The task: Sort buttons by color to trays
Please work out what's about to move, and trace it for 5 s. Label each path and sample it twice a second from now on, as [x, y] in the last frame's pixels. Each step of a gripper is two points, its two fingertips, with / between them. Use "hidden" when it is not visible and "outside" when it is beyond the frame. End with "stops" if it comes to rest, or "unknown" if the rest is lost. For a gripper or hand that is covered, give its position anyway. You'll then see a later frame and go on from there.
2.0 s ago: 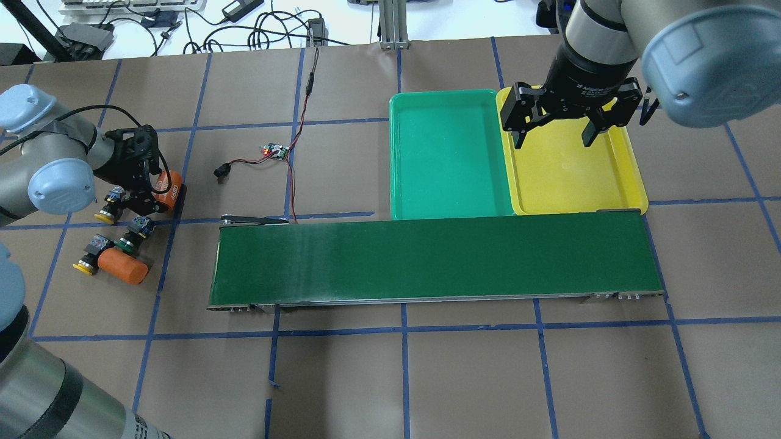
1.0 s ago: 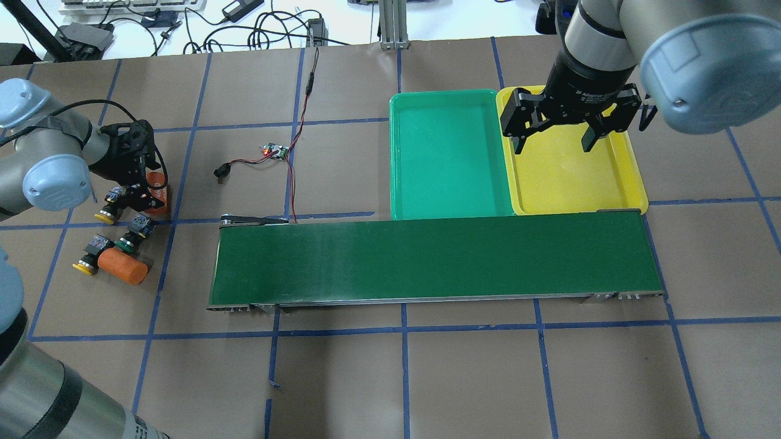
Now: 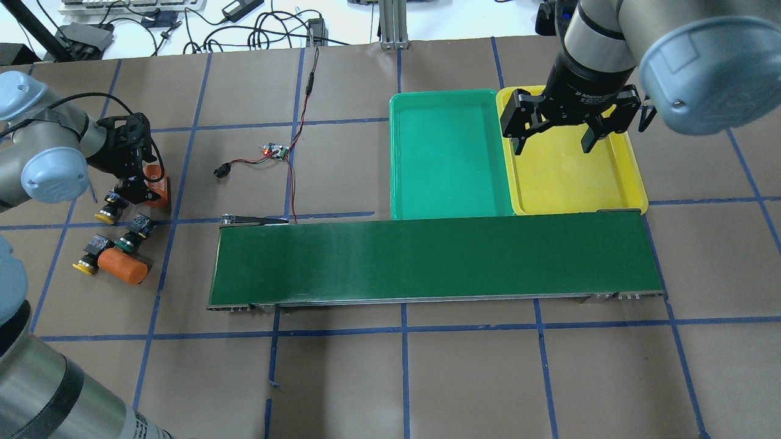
orange cylinder with white print: [155, 185] [155, 186] [172, 193] [191, 200] [210, 209] [233, 233] [255, 254] [266, 255] [275, 256] [282, 255] [291, 255]
robot's left gripper: [155, 163]/[158, 198] [158, 168]/[161, 201] [149, 174]/[161, 201] [161, 173]/[190, 187] [194, 204]/[235, 205] [222, 250]/[266, 244] [234, 250]/[277, 244] [219, 232]/[266, 225] [147, 225]/[191, 223] [109, 234]/[145, 243] [104, 241]/[135, 256]

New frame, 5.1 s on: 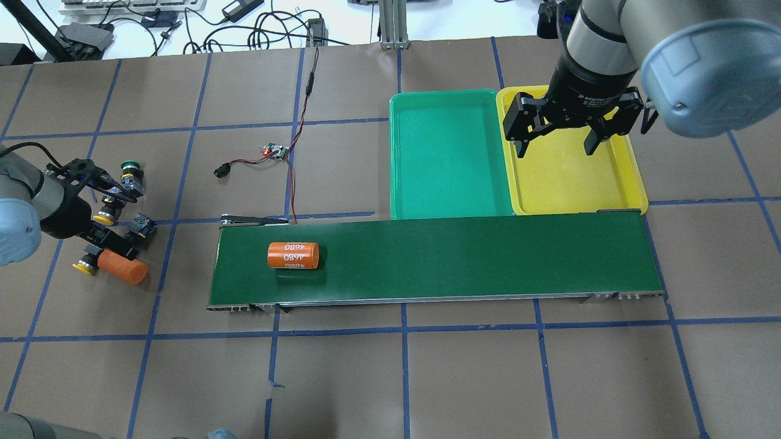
orange cylinder with white print: [293, 255] [303, 255] [314, 255] [324, 254] [334, 254] [346, 253] [356, 252] [366, 252] [376, 252] [384, 252] [394, 252]
plain orange cylinder: [122, 266] [122, 266] [122, 266] [121, 266] [121, 265] [129, 257] [188, 244] [250, 243] [259, 247] [264, 250] [271, 253]
robot's left gripper: [105, 242]/[135, 257] [111, 248]/[140, 262] [110, 250]/[140, 264] [112, 256]/[141, 270] [109, 259]/[140, 269] [111, 256]/[147, 259] [171, 241]/[212, 236] [235, 243]/[278, 237] [245, 253]/[287, 246] [239, 240]/[284, 234] [179, 199]/[224, 197]
robot's right gripper: [522, 154]/[585, 152] [516, 201]/[576, 198] [512, 268]/[568, 265] [490, 282]/[544, 275] [485, 288]/[528, 263] [508, 278]/[530, 237] [542, 258]/[556, 214] [547, 251]/[557, 206] [550, 251]/[552, 205] stops

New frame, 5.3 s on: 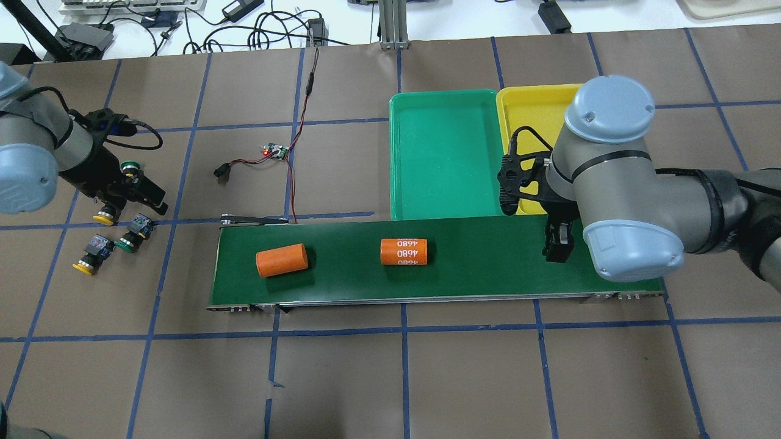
orange cylinder with white print: [404, 251] [414, 251] [425, 251] [437, 250] [447, 250] [456, 249] [466, 249] [477, 249] [486, 249] [494, 249] [500, 248]
plain orange cylinder: [282, 260] [292, 263] [303, 261] [312, 259] [322, 258] [333, 258] [343, 257] [353, 257] [361, 256] [370, 256] [375, 256]
green push button: [135, 233] [135, 233] [135, 233] [139, 235] [168, 237] [212, 238] [253, 240] [268, 246] [278, 246] [287, 246] [292, 246]
robot's left gripper: [129, 204]/[168, 208] [121, 218]/[153, 228] [129, 223]/[159, 234] [138, 230]/[158, 237] [154, 224]/[169, 227] [210, 215]/[229, 216] [250, 237]/[270, 237] [259, 240]/[283, 240] [220, 212]/[266, 210] [146, 165]/[188, 164] [111, 151]/[150, 151]

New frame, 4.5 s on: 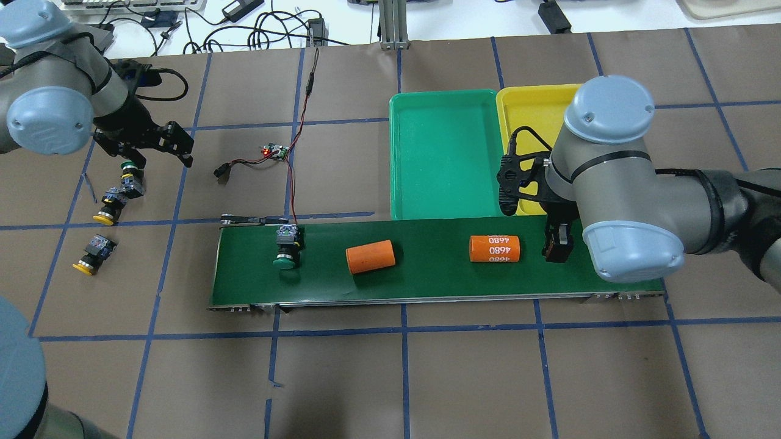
orange cylinder with white print: [494, 249] [500, 248] [511, 248] [522, 248] [531, 247] [539, 246] [547, 246] [558, 246] [568, 246] [577, 245] [587, 245]
plain orange cylinder: [370, 256] [375, 256] [387, 256] [399, 255] [407, 255] [414, 255] [423, 255] [434, 254] [442, 254] [449, 254] [459, 253]
green push button: [287, 246] [292, 246] [303, 246] [315, 245] [323, 245] [330, 245] [338, 244] [347, 244] [355, 244] [363, 244] [373, 244]
green push button: [132, 179] [132, 179] [133, 179] [134, 179] [145, 169] [163, 156] [211, 146] [257, 154] [271, 186] [272, 227] [279, 239]
robot's left gripper: [147, 166]/[190, 164] [111, 151]/[150, 151] [113, 167]/[148, 165] [124, 177]/[150, 175] [138, 168]/[150, 167] [175, 146]/[188, 145] [221, 142]/[236, 140] [259, 149]/[274, 146] [267, 203]/[282, 201] [271, 235]/[286, 233] [276, 245]/[291, 243]

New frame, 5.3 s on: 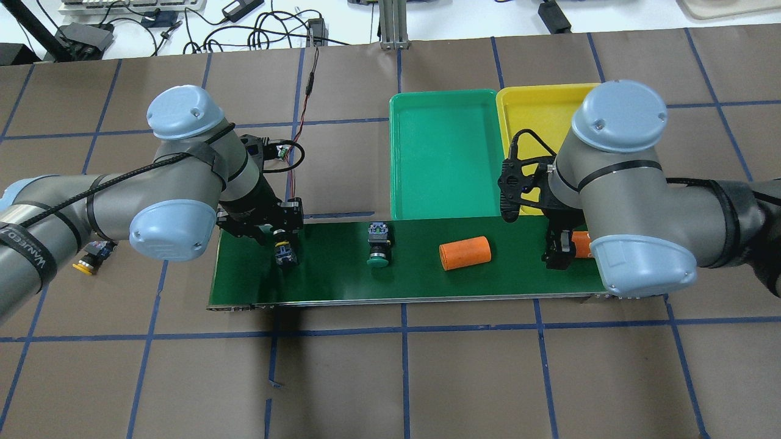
orange cylinder with white print: [593, 245] [599, 245] [604, 244] hidden hidden hidden hidden hidden [716, 267] stops
plain orange cylinder: [465, 252] [473, 252] [481, 252] [490, 252] [501, 251] [513, 251] [521, 251] [530, 250] [542, 250] [550, 250] [559, 249]
green push button: [379, 244] [387, 244] [394, 243] [404, 243] [414, 243] [426, 242] [434, 241] [442, 241] [454, 241] [460, 241] [470, 240]
green push button: [283, 246] [292, 246] [299, 245] [308, 245] [319, 244] [330, 244] [338, 243] [347, 243] [358, 243] [365, 242] [374, 242]
yellow push button: hidden hidden hidden [112, 206] [112, 206] [112, 206] [111, 203] [130, 193] [202, 185] [254, 200] [285, 234]
robot's left gripper: [267, 241]/[294, 237] [250, 232]/[296, 226] [167, 192]/[212, 187] [109, 176]/[149, 174] [93, 187]/[128, 189] [104, 199]/[135, 203] [108, 199]/[120, 201] [134, 182]/[148, 182] [206, 180]/[221, 177] [274, 218]/[291, 215] [285, 237]/[302, 234]
robot's right gripper: [547, 257]/[548, 208] [547, 259]/[547, 211] [545, 264]/[546, 216] [536, 264]/[544, 217] [523, 252]/[555, 216] [518, 247]/[562, 224] [515, 245]/[564, 229] stops

